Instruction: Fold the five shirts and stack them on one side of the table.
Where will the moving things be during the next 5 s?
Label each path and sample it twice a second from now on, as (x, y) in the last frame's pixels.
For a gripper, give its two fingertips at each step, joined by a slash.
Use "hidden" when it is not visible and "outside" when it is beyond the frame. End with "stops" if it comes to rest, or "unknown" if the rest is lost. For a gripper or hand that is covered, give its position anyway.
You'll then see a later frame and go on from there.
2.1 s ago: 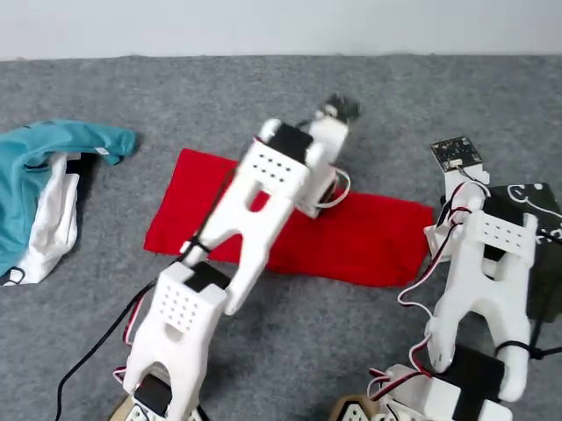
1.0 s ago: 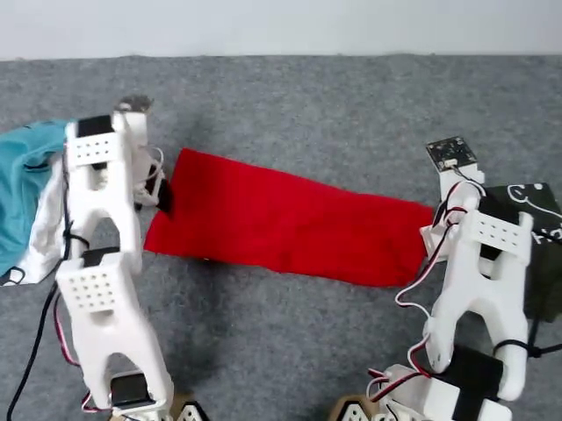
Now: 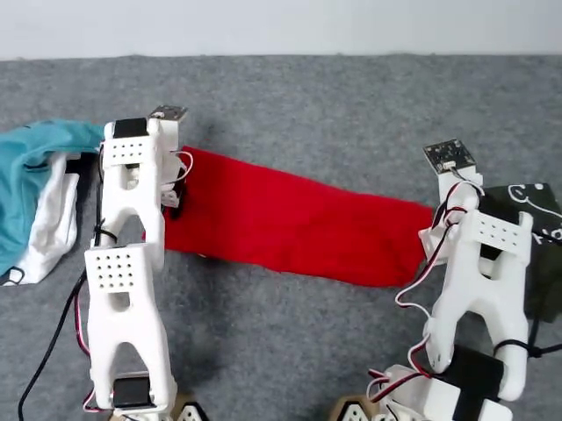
red shirt: (284, 220) (285, 220) (307, 224) (341, 228) (347, 227) stops
left gripper: (176, 219)/(158, 217) (175, 206)/(170, 205) (236, 199)/(231, 197) (341, 219)/(336, 216) (387, 239)/(382, 236) (398, 217)/(386, 211) (401, 184)/(381, 176) (375, 175)/(349, 165) (309, 200)/(277, 190) (282, 210)/(249, 200) (286, 218)/(253, 206)
right gripper: (428, 258)/(433, 235) (448, 259)/(453, 235) (493, 262)/(498, 236) (510, 273)/(516, 248) (502, 287)/(510, 264) (493, 292)/(501, 270) (484, 296)/(492, 273) (442, 281)/(447, 257) (352, 240)/(350, 212) (335, 220)/(330, 190) (361, 201)/(359, 177)

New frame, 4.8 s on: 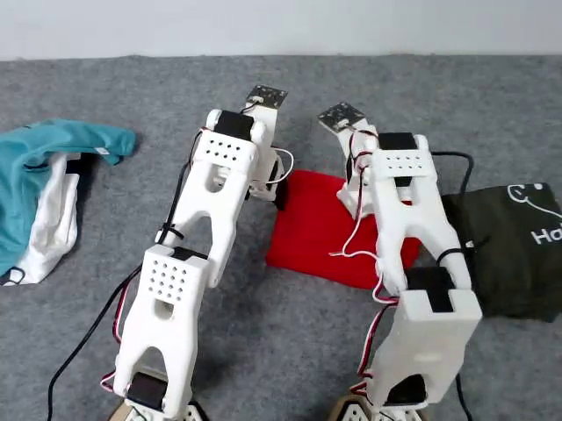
left gripper: (282, 210)/(249, 200) (292, 228)/(261, 215) (292, 228)/(261, 215) (287, 212)/(254, 201) (286, 215)/(252, 203) (283, 226)/(249, 214) (272, 212)/(237, 202) (278, 212)/(243, 202) (293, 243)/(260, 229) (300, 249)/(267, 233) (301, 232)/(267, 218)
right gripper: (355, 209)/(351, 182) (371, 189)/(370, 171) (365, 186)/(366, 167) (361, 201)/(360, 178) (360, 210)/(357, 184) (367, 202)/(364, 175) (375, 192)/(374, 164) (380, 216)/(381, 187) (381, 246)/(382, 215) (381, 246)/(381, 220) (381, 234)/(382, 216)

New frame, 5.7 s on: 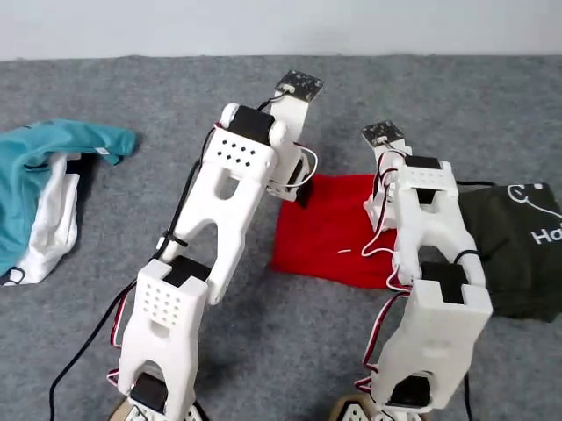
red shirt: (349, 231) (415, 214) (481, 198) (515, 241) (522, 261) stops
teal shirt: (37, 180) (37, 180) (37, 180) (37, 180) (37, 180) (37, 180) (37, 180) (42, 177) (68, 159) (197, 181) (277, 208)
white printed shirt: (31, 221) (31, 221) (31, 221) (31, 221) (31, 221) (31, 221) (31, 221) (35, 221) (45, 222) (49, 222) (49, 223)
left gripper: (304, 208)/(269, 196) (303, 210)/(268, 197) (303, 213)/(268, 198) (303, 213)/(268, 198) (300, 197)/(264, 185) (148, 154)/(105, 160) outside (3, 219)/(0, 224) (59, 177)/(55, 180) (263, 217)/(258, 215) (361, 225)/(347, 217)
right gripper: (382, 218)/(382, 210) (452, 206)/(453, 200) (522, 195)/(524, 189) (560, 257)/(560, 251) outside outside (537, 277)/(550, 255) (527, 271)/(540, 245) (522, 268)/(535, 240) (522, 268)/(535, 240) (513, 262)/(525, 234)

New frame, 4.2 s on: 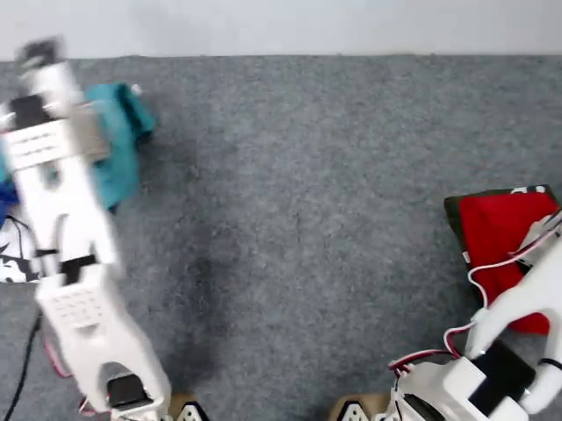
teal shirt: (83, 147) (272, 203) (280, 211) (285, 217) (282, 215) (279, 213) (295, 207) (304, 206) (312, 208) stops
left gripper: (97, 149)/(91, 152) (373, 262)/(369, 258) (352, 200)/(332, 190) (317, 150)/(283, 136) (227, 145)/(181, 136) (137, 140)/(79, 136) (137, 140)/(79, 136) (137, 140)/(79, 136) (137, 140)/(79, 136) (137, 140)/(79, 136) (142, 143)/(84, 139)
right gripper: (522, 268)/(535, 240) (522, 268)/(535, 240) (506, 259)/(518, 231) (480, 254)/(489, 226) (410, 266)/(415, 239) (340, 277)/(341, 253) (382, 233)/(383, 223) (337, 236)/(334, 223) (270, 251)/(263, 231) (236, 255)/(228, 238) (259, 234)/(256, 228)

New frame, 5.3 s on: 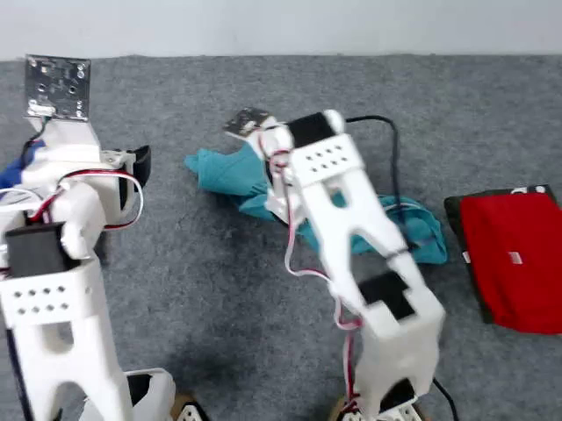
teal shirt: (314, 202) (319, 206) (332, 211) (352, 216) (354, 219) (353, 223) (354, 226) (355, 226) (355, 226) (356, 225) (362, 214)
left gripper: (148, 146)/(92, 145) (213, 168)/(161, 162) (253, 199)/(210, 189) (278, 236)/(246, 223) (276, 230)/(246, 218) (288, 246)/(256, 228) (285, 275)/(253, 253) (292, 282)/(264, 259) (289, 269)/(270, 254) (282, 253)/(274, 248) (238, 219)/(232, 216)
right gripper: (281, 213)/(279, 207) (383, 228)/(383, 222) (440, 238)/(442, 232) (467, 244)/(469, 237) (481, 248)/(484, 241) (479, 255)/(481, 249) (488, 266)/(491, 260) (491, 268)/(493, 262) (490, 268)/(493, 262) (489, 267)/(492, 261) (490, 213)/(498, 207)

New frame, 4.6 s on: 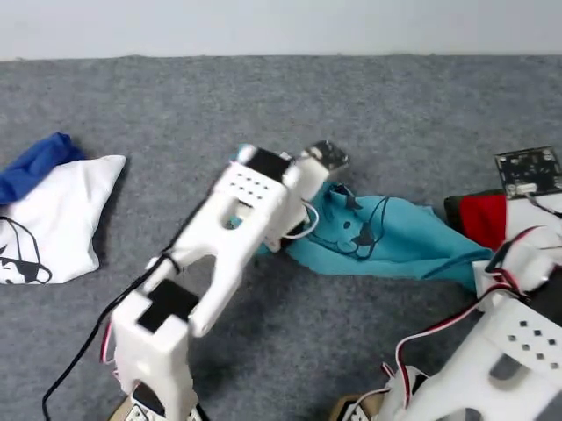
teal shirt: (356, 225) (364, 211) (372, 196) (338, 259) (303, 281) (312, 197) (331, 213) (350, 229) (369, 246) (361, 264) (364, 282)
left gripper: (280, 250)/(275, 246) (227, 211)/(221, 208) (175, 173)/(167, 170) (77, 206)/(69, 201) (42, 218)/(31, 212) (158, 125)/(150, 121) (144, 121)/(109, 122) (131, 118)/(68, 122) (117, 114)/(26, 123) (216, 178)/(164, 167) (307, 216)/(279, 202)
right gripper: (489, 267)/(492, 261) (490, 200)/(500, 194) (492, 133)/(508, 127) (548, 180)/(559, 182) (536, 158)/(548, 160) (464, 57)/(475, 57) (472, 70)/(487, 69) (479, 83)/(500, 80) (487, 96)/(512, 92) (447, 195)/(460, 178) (468, 296)/(477, 276)

